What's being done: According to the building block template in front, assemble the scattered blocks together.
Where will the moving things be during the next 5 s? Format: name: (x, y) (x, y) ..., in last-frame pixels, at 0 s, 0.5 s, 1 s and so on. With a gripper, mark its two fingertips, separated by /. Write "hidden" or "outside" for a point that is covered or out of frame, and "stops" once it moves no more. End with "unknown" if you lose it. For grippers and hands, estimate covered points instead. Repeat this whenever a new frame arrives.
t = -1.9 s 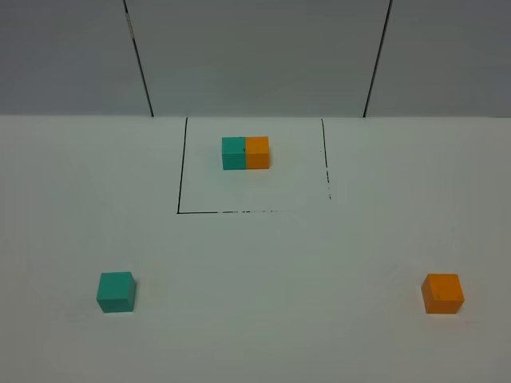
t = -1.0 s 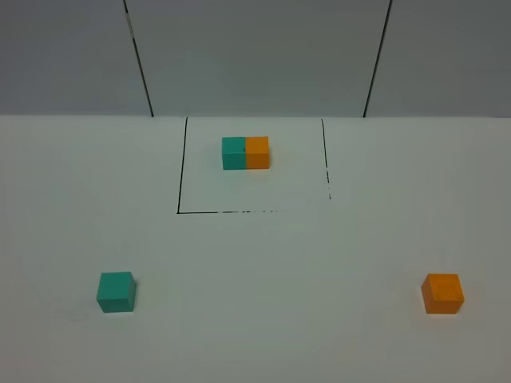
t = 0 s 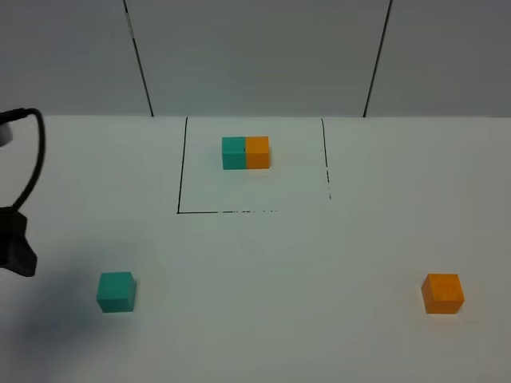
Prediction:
teal cube: (117, 292) (117, 292) (117, 292) (117, 292) (117, 292) (117, 292) (117, 292) (129, 284) (163, 263) (197, 242) (234, 243)
left gripper: (0, 278)/(31, 274) (0, 282)/(77, 282) (42, 289)/(121, 291) (67, 301)/(142, 301) (81, 305)/(150, 305) (88, 313)/(155, 314) (94, 312)/(145, 313) (112, 301)/(148, 306) (152, 271)/(174, 289) (192, 242)/(200, 272) (230, 239)/(231, 270)

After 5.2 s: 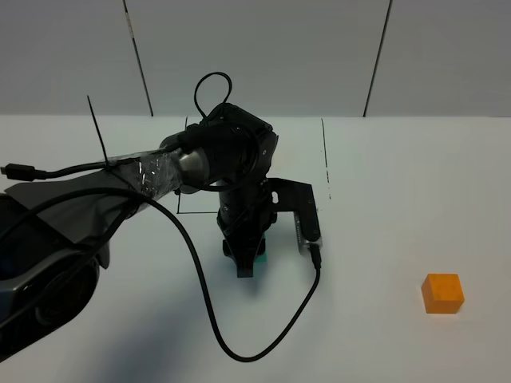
teal cube: (252, 243) (264, 244) stops
left gripper: (248, 239)/(246, 269) (259, 239)/(257, 268) (259, 241)/(257, 272) (260, 233)/(257, 274) (265, 217)/(254, 263) (211, 178)/(239, 224) outside outside outside outside outside

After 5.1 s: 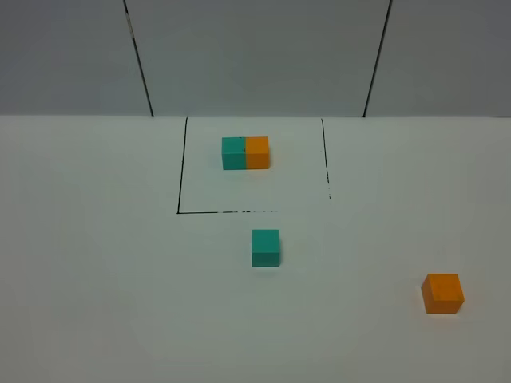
right gripper: outside outside outside outside outside outside (445, 305)/(505, 302) (411, 304)/(481, 298) (395, 303)/(469, 297) (400, 314)/(474, 309) (405, 317)/(477, 311)

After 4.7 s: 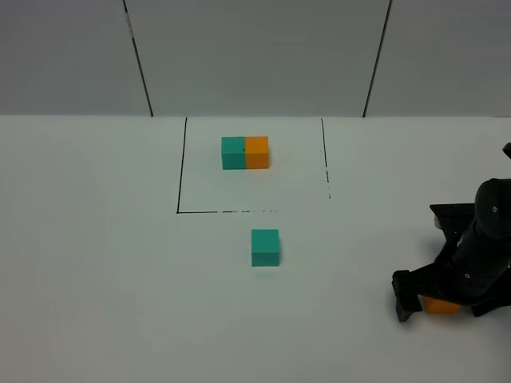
orange cube: (442, 294) (442, 294) (442, 294) (444, 296) (420, 283) (367, 250) (329, 233) (316, 248) (310, 248) (304, 246) (301, 246)
right gripper: (402, 320)/(476, 314) (406, 315)/(478, 310) (415, 314)/(474, 309) (426, 316)/(469, 311) (413, 305)/(437, 293) (374, 276)/(379, 252) (343, 259)/(337, 228) (321, 270)/(319, 240) (316, 271)/(314, 240) (312, 271)/(310, 240) (310, 271)/(308, 239)

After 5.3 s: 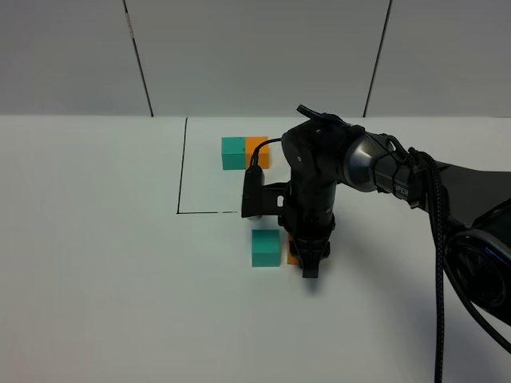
orange cube: (301, 246) (295, 247) (291, 248) stops
right gripper: (310, 271)/(307, 239) (304, 272)/(301, 241) (300, 273)/(298, 242) (296, 277)/(297, 235) (297, 274)/(308, 220) (358, 182)/(426, 158) outside outside outside outside outside

